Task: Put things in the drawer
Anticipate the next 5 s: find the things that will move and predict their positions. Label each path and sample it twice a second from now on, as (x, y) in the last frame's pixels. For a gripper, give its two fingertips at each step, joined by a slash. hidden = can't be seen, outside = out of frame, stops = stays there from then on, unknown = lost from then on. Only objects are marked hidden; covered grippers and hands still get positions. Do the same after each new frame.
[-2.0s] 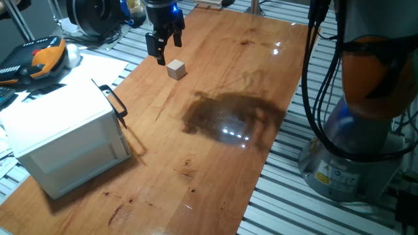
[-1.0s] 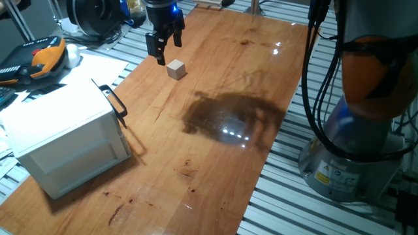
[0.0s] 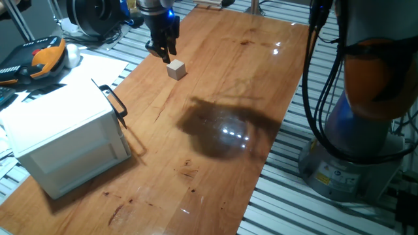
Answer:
gripper: (166, 59)/(172, 52) (167, 58)/(167, 58) (163, 60)/(163, 60) (155, 63)/(155, 63) (145, 75)/(145, 75) (145, 76)/(145, 76) (144, 76)/(144, 76) (145, 76)/(145, 76) (144, 76)/(144, 76) (141, 77)/(141, 77) (133, 80)/(133, 80)

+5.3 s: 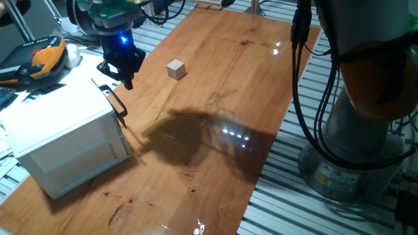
gripper: (128, 84)/(128, 84) (123, 87)/(123, 87) (118, 90)/(118, 90) (117, 91)/(118, 90) (114, 91)/(122, 88) (115, 91)/(120, 90) (112, 93)/(122, 89) (111, 94)/(121, 90) (111, 95)/(121, 92) (111, 96)/(120, 93) (114, 96)/(118, 94)

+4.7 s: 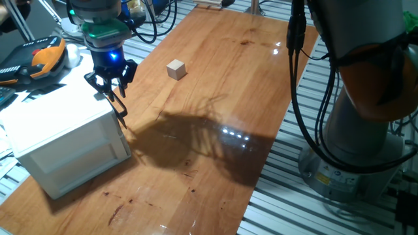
white drawer with black handle: (72, 123) (72, 122) (73, 122) (74, 122) (75, 121) (76, 121) (76, 121) (78, 120) (79, 119) (82, 117) (85, 116)
gripper: (111, 96)/(120, 93) (114, 95)/(117, 94) (116, 94)/(117, 93) (116, 94)/(118, 93) (117, 93)/(119, 93) (118, 93)/(120, 92) (118, 93)/(120, 92) (119, 93)/(121, 92) (120, 92)/(122, 91) (123, 90)/(124, 90) (125, 89)/(127, 88)

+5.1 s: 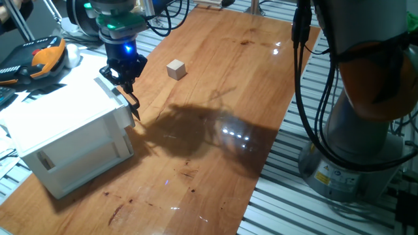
white drawer with black handle: (86, 116) (90, 114) (93, 112) (95, 111) (99, 109) (100, 108) (101, 107) (104, 107) (107, 106) (108, 105) (111, 104)
gripper: (126, 88)/(128, 88) (129, 87)/(131, 86) (131, 85)/(133, 84) (134, 84)/(135, 83) (137, 83)/(138, 82) (138, 82)/(139, 82) (139, 81)/(141, 80) (142, 80)/(143, 79) (144, 79)/(145, 79) (145, 78)/(147, 78) (148, 77)/(149, 76)

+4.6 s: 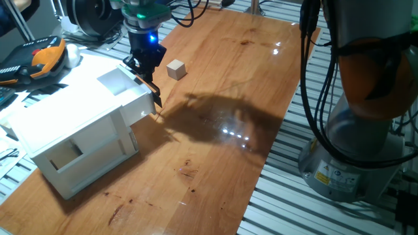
white drawer with black handle: (108, 105) (111, 104) (114, 102) (117, 102) (119, 101) (121, 101) stops
gripper: (146, 78)/(147, 78) (148, 77)/(150, 76) (151, 76)/(152, 75) (153, 75)/(154, 74) (155, 74)/(156, 73) (157, 74)/(158, 74) (158, 74)/(159, 74) (159, 74)/(160, 73) (158, 74)/(160, 73) (157, 75)/(162, 72) (156, 75)/(164, 71)

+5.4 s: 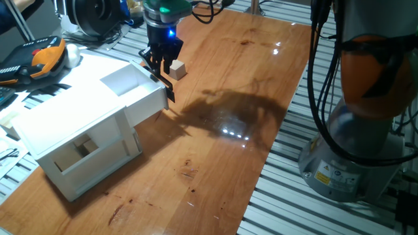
gripper: (157, 74)/(164, 71) (158, 72)/(161, 71) (157, 70)/(157, 70) (143, 71)/(143, 71) (140, 72)/(140, 72) (139, 72)/(139, 72) (140, 72)/(140, 72) (141, 66)/(141, 66) (145, 54)/(145, 54) (159, 52)/(159, 52) (172, 49)/(172, 49)

